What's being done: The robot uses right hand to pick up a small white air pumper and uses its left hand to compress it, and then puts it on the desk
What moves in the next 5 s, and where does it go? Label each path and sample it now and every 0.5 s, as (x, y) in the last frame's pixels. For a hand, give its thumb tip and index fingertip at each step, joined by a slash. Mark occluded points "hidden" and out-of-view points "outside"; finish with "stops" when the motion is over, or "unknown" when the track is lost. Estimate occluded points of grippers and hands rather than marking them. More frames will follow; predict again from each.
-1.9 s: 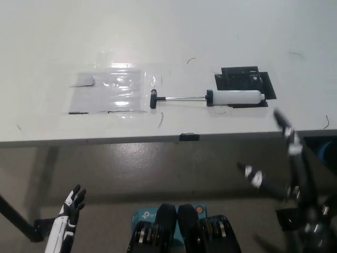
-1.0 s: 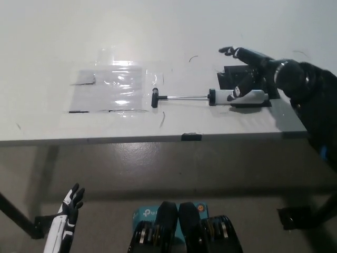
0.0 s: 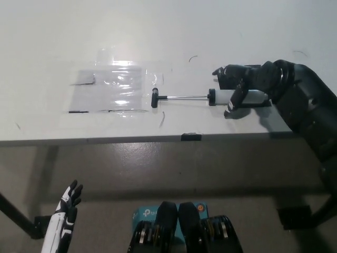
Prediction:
small white air pump: (212, 98) (211, 97) (205, 93) (208, 86) (204, 73) (197, 96) (193, 121) (201, 142) (202, 136) (199, 128) (196, 125)
left robot hand: (74, 208)/(75, 181) (74, 209)/(75, 181) (73, 210)/(75, 182) (71, 215)/(73, 187) (67, 216)/(70, 187) (46, 183)/(50, 149) (39, 149)/(45, 109) (72, 149)/(86, 102) (72, 162)/(90, 104) (81, 152)/(94, 95) (113, 134)/(117, 81)
right robot hand: (230, 110)/(213, 74) (231, 116)/(224, 77) (231, 106)/(225, 80) (231, 103)/(219, 76) (232, 94)/(218, 67) (231, 105)/(213, 81) (228, 124)/(206, 103) (231, 142)/(208, 124) (236, 135)/(211, 107) (237, 125)/(214, 97) (235, 122)/(214, 94)

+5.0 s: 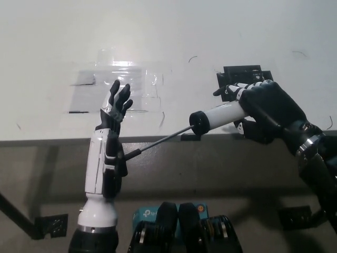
small white air pump: (196, 125) (195, 128) (190, 137) (192, 136) (210, 125) (234, 91) (233, 61) (227, 77) (225, 79) stops
left robot hand: (113, 134)/(117, 81) (125, 134)/(123, 81) (139, 114)/(135, 71) (138, 113)/(132, 74) (88, 128)/(83, 89) (38, 173)/(36, 133) (63, 209)/(62, 175) (60, 216)/(61, 180) (58, 218)/(60, 181) (58, 216)/(61, 180) (65, 208)/(68, 172)
right robot hand: (235, 122)/(214, 94) (234, 125)/(212, 99) (217, 142)/(200, 122) (220, 143)/(201, 122) (235, 135)/(218, 114) (255, 103)/(245, 82) (255, 75)/(249, 53) (250, 90)/(239, 56) (253, 75)/(244, 31) (253, 67)/(276, 6) (244, 167)/(278, 95)

